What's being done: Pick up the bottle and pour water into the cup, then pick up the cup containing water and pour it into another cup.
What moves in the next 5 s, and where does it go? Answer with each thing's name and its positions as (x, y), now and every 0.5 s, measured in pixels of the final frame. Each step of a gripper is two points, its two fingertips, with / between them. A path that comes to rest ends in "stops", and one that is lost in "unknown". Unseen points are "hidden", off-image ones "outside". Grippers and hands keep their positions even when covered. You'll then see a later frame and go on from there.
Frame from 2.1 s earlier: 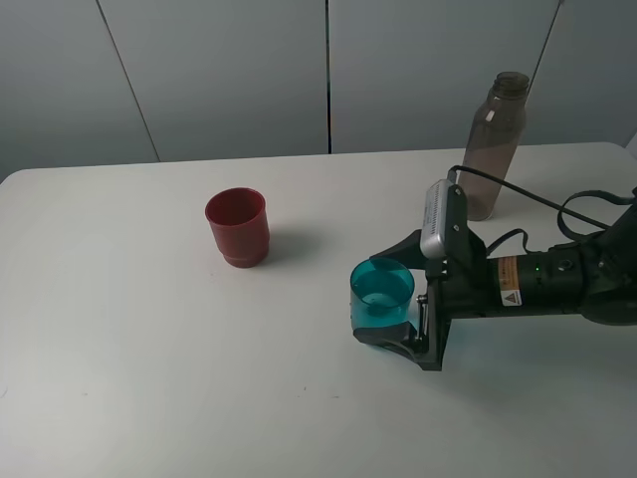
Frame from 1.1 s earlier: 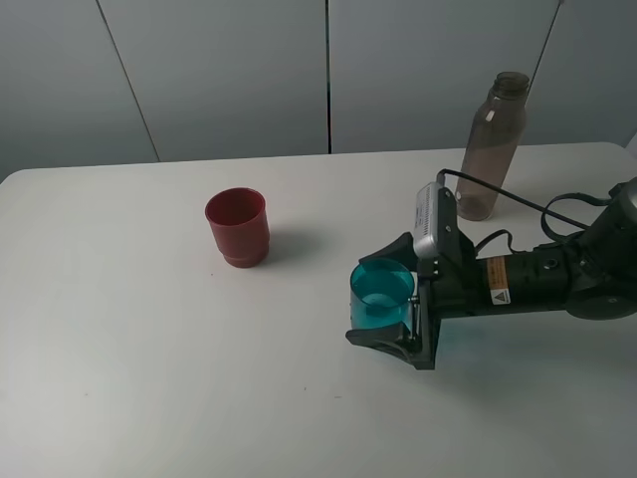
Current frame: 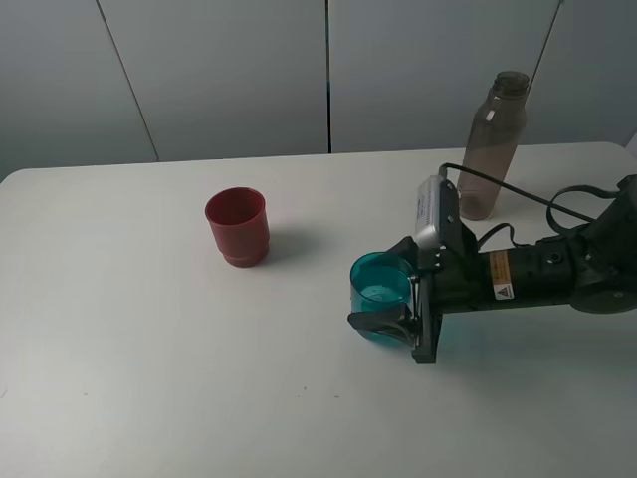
teal translucent cup: (382, 298) (381, 230) (344, 154) (310, 111) (281, 112) (267, 118) (266, 121) (265, 124) (262, 123) (258, 121) (257, 121)
black robot gripper: (348, 319)/(360, 266) (341, 244)/(359, 203) (302, 157)/(321, 135) (268, 106)/(288, 96) (244, 110)/(266, 96) (234, 123)/(256, 101) (235, 132)/(255, 102) (237, 141)/(253, 102) (240, 147)/(246, 101) (243, 150)/(238, 100) (245, 151)/(234, 100)

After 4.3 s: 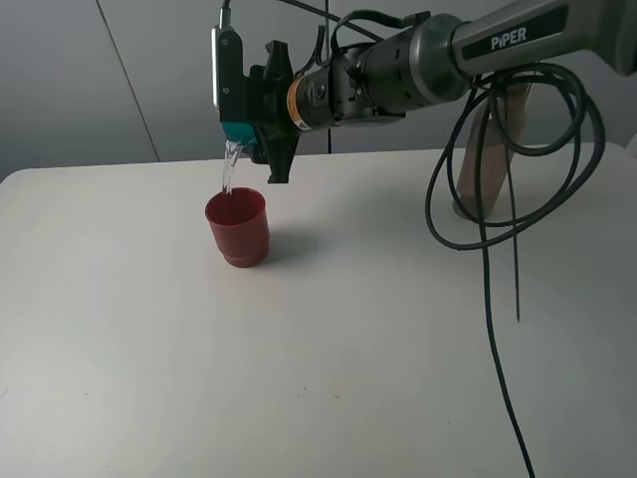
teal translucent cup: (259, 121) (257, 121) (256, 121) (254, 121) (251, 122) (248, 122) (245, 123) (244, 123) (243, 109) (250, 94) (299, 105)
black robot gripper: (242, 149)/(240, 100) (244, 150)/(236, 100) (247, 151)/(231, 100) (250, 151)/(227, 100) (255, 150)/(222, 102) (258, 148)/(218, 105) (260, 146)/(214, 109) (262, 143)/(211, 113) (241, 132)/(217, 92) (225, 117)/(233, 70) (262, 111)/(286, 87)

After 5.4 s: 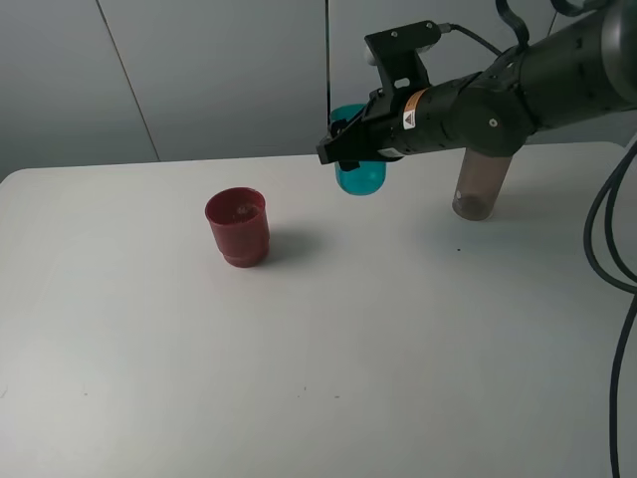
teal translucent cup: (358, 149) (356, 171) (356, 203) (358, 207) (360, 210) stops
black robot gripper: (320, 149)/(343, 133) (322, 170)/(345, 155) (323, 206)/(350, 184) (323, 211)/(351, 189) (322, 216)/(353, 191) (325, 221)/(360, 190) (337, 236)/(372, 200) outside outside outside outside

